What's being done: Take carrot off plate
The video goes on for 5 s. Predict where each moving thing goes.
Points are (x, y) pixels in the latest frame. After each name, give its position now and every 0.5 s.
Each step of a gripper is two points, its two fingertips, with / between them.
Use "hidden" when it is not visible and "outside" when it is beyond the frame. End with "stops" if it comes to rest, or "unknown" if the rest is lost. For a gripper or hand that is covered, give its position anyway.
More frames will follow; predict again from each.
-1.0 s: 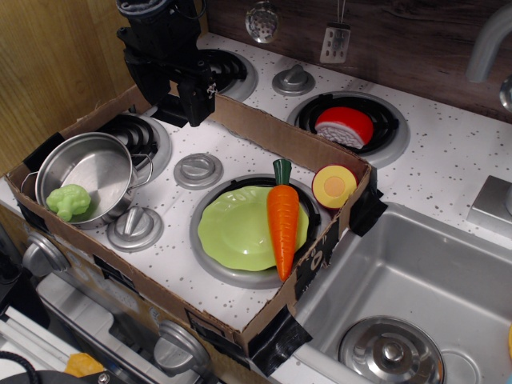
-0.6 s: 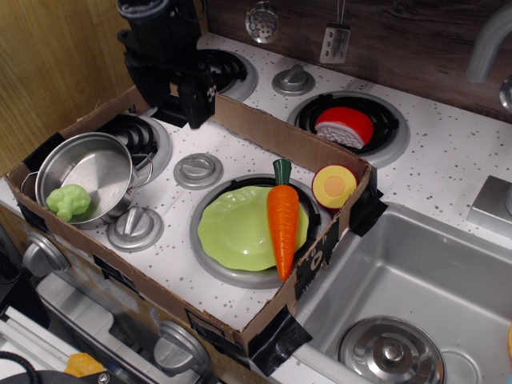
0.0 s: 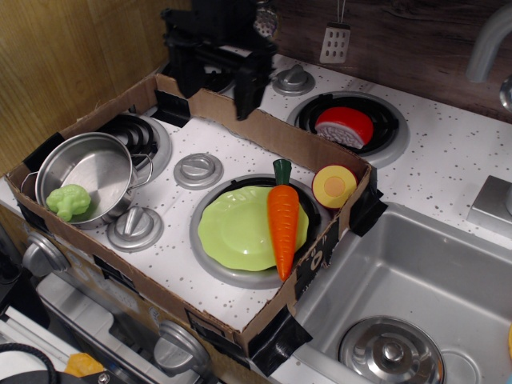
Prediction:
orange toy carrot: (283, 219) (283, 219) (283, 219) (283, 219) (272, 214) (258, 208) (236, 213) (201, 235) (166, 257) (174, 277) (188, 274)
black robot gripper: (188, 97)/(242, 119) (232, 167)/(296, 182) (238, 194)/(302, 207) (247, 205)/(309, 215) (239, 202)/(297, 210) (227, 196)/(280, 202) (204, 204)/(254, 205) (167, 232)/(214, 224) (130, 261)/(174, 242) (126, 262)/(182, 243) (111, 242)/(179, 223)

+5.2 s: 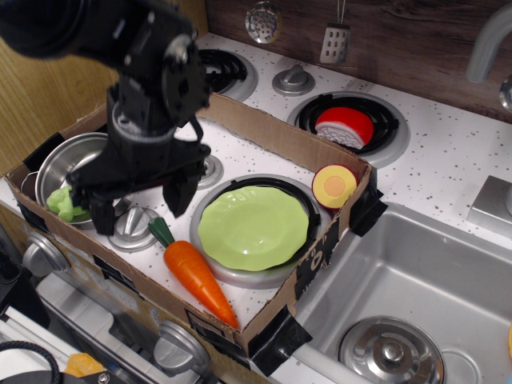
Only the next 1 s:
black robot gripper: (105, 234)/(178, 215) (108, 198)/(182, 186) (114, 183)/(189, 174)

